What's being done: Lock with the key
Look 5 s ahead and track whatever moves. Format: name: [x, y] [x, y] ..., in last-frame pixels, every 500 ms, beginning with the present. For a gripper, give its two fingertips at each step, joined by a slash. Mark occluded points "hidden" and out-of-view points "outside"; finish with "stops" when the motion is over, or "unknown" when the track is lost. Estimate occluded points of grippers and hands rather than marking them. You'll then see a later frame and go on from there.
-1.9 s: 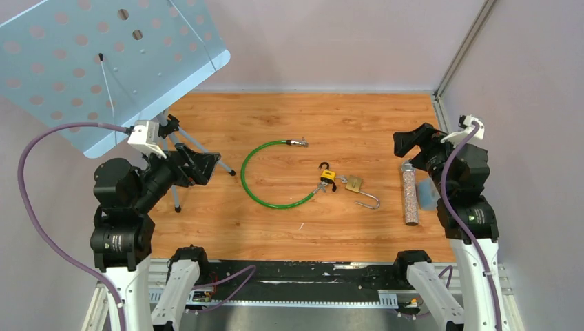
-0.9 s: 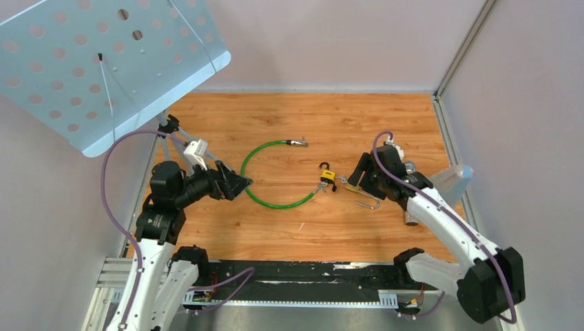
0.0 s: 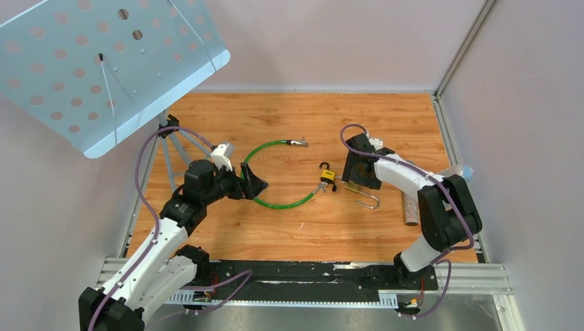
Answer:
brass padlock: [361, 191] [358, 192] [356, 193] [356, 191] [342, 181] hidden hidden [293, 185] [290, 184] [288, 174] [287, 168]
silver keys of the brass padlock: [343, 179] hidden hidden hidden [318, 169] [300, 176] [281, 181] [278, 181] hidden [271, 182] [269, 178]
robot's left gripper: [248, 182]/[267, 184] [248, 182]/[267, 183] [248, 181]/[267, 182] [251, 181]/[269, 182] [259, 177]/[276, 176] [276, 162]/[288, 161] [280, 170]/[288, 169] [283, 175]/[287, 174] [284, 177]/[284, 177] [278, 173]/[278, 173] [277, 167]/[277, 167]
robot's right gripper: [349, 181]/[369, 186] [346, 179]/[365, 183] [342, 180]/[362, 185] [346, 183]/[358, 187] [337, 167]/[349, 169] [294, 183]/[305, 177] [286, 182]/[297, 175] [284, 182]/[294, 174] [280, 184]/[299, 169] [296, 163]/[315, 165] [291, 161]/[298, 171]

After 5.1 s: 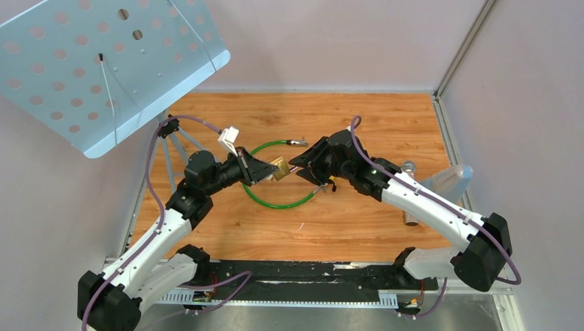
brass padlock: [287, 167] [287, 169] [290, 171] [289, 167] [288, 173] [288, 181] [290, 178] [290, 177] [289, 174] stops
silver keys of the brass padlock: [269, 177] [271, 180] [274, 185] [273, 185] [272, 191] [271, 196] [276, 193] hidden hidden hidden hidden
robot's left gripper: [277, 167]/[277, 167] [278, 170]/[278, 170] [275, 165]/[282, 172] [278, 171]/[285, 173] [270, 168]/[280, 178] [264, 159]/[276, 173] [284, 172]/[295, 189] [290, 173]/[297, 185] [291, 174]/[295, 181] [294, 176]/[296, 178] [289, 171]/[291, 172]
robot's right gripper: [291, 161]/[298, 171] [293, 163]/[293, 164] [295, 163]/[296, 164] [291, 159]/[291, 160] [286, 160]/[287, 161] [291, 169]/[292, 170] [295, 165]/[296, 166] [294, 164]/[295, 165] [294, 164]/[294, 165] [294, 160]/[297, 168] [305, 162]/[316, 178]

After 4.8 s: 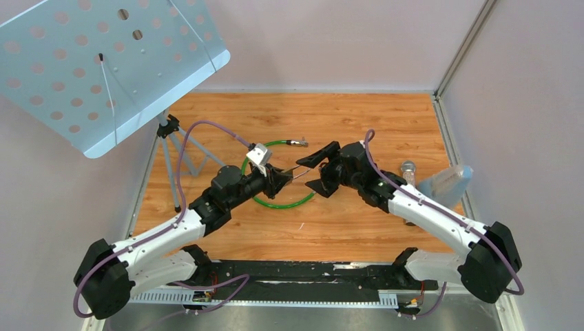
brass padlock: [291, 175] [297, 169] [296, 173] [295, 176] [294, 183] [292, 187] [291, 187] [290, 184] [288, 180] [292, 176] [299, 176]
robot's left gripper: [290, 174]/[292, 175] [295, 168]/[297, 169] [291, 169]/[292, 171] [291, 174]/[291, 176] [289, 182]/[289, 184] [288, 184]/[288, 187] [288, 185]/[287, 187] [287, 184]/[287, 186] [289, 178]/[289, 180] [293, 173]/[294, 174] [304, 168]/[305, 169]
robot's right gripper: [298, 161]/[306, 181] [315, 158]/[331, 155] [316, 171]/[325, 165] [312, 183]/[318, 174] [314, 188]/[316, 182] [312, 191]/[313, 185] [310, 193]/[311, 192] [305, 190]/[305, 189] [301, 183]/[302, 182] [303, 175]/[304, 174] [311, 171]/[313, 170]

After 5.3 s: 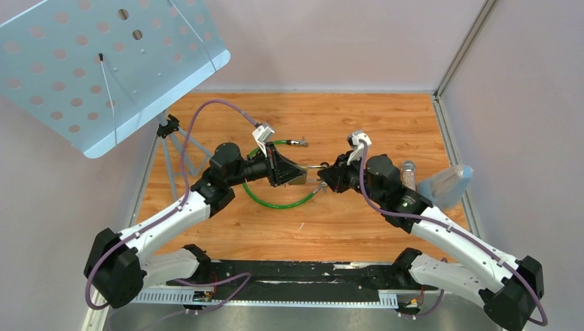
brass padlock: [304, 176] [307, 166] [306, 158] [305, 153] [306, 152] [306, 156] [310, 164] [311, 170] [312, 170] [316, 166] [328, 154]
silver keys of the brass padlock: [285, 184] [286, 177] [288, 171] [289, 167] [289, 167] [287, 175] [294, 185] [295, 192] stops
robot's left gripper: [306, 170]/[307, 172] [304, 159]/[305, 159] [304, 150]/[304, 149] [303, 144]/[303, 144] [305, 141]/[304, 141] [303, 151]/[302, 152] [305, 172]/[307, 183] [305, 182]/[305, 188] [307, 183]/[307, 184] [304, 184]/[304, 184] [301, 184]/[301, 185]
robot's right gripper: [317, 173]/[319, 172] [314, 164]/[330, 158] [313, 144]/[323, 149] [308, 131]/[313, 135] [310, 130]/[310, 130] [307, 134]/[307, 134] [307, 146]/[307, 145] [309, 152]/[310, 151] [310, 151]/[310, 150] [318, 148]/[318, 147] [330, 135]/[331, 134]

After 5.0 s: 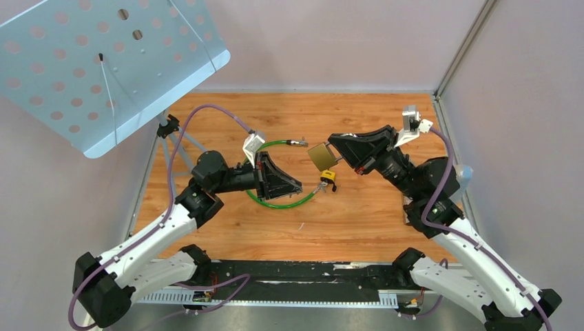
brass padlock: [326, 155] [356, 144] [366, 152] [359, 153] [358, 154] [359, 154] [360, 154] hidden hidden hidden hidden
silver keys of the brass padlock: [296, 192] [326, 145] hidden [345, 140] [345, 143] [347, 149] [347, 150] hidden hidden hidden hidden
yellow padlock with keys: [328, 176] [328, 176] [328, 176] [328, 176] [328, 176] [328, 176] [328, 176] [328, 176] [329, 175] [333, 170] [324, 142]
robot's left gripper: [301, 185]/[301, 186] [324, 140]/[326, 140] [344, 128]/[345, 128] [350, 135]/[351, 135] [343, 137]/[351, 134] [327, 138]/[344, 134] [295, 124]/[317, 122] [271, 149]/[294, 150] [263, 152]/[286, 152] [267, 157]/[289, 158] [291, 143]/[307, 153]
robot's right gripper: [330, 136]/[331, 135] [358, 129]/[359, 130] [370, 145]/[370, 145] [360, 139]/[360, 140] [357, 142]/[358, 143] [361, 134]/[371, 144] [358, 132]/[374, 141] [324, 168]/[344, 171] [324, 176]/[339, 179] [328, 171]/[340, 175] [319, 131]/[330, 136]

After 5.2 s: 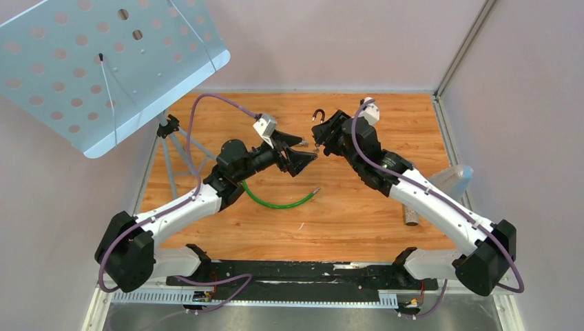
yellow padlock with keys: [320, 130] [321, 132] [321, 133] [320, 134] [320, 137] [316, 143] [313, 155] [311, 168] stops
robot's left gripper: [301, 139]/[316, 154] [309, 132]/[323, 144] [318, 131]/[332, 141] [323, 131]/[334, 137] [324, 133]/[330, 136] [311, 140]/[317, 143] [316, 157]/[317, 163] [312, 169]/[311, 175] stops
robot's right gripper: [316, 128]/[327, 134] [318, 126]/[326, 135] [319, 130]/[325, 141] [319, 131]/[324, 143] [319, 130]/[325, 145] [349, 123]/[360, 140] [323, 156]/[326, 150] [321, 161]/[323, 156] [319, 168]/[320, 167] [323, 176]/[325, 172] [332, 179]/[340, 166]

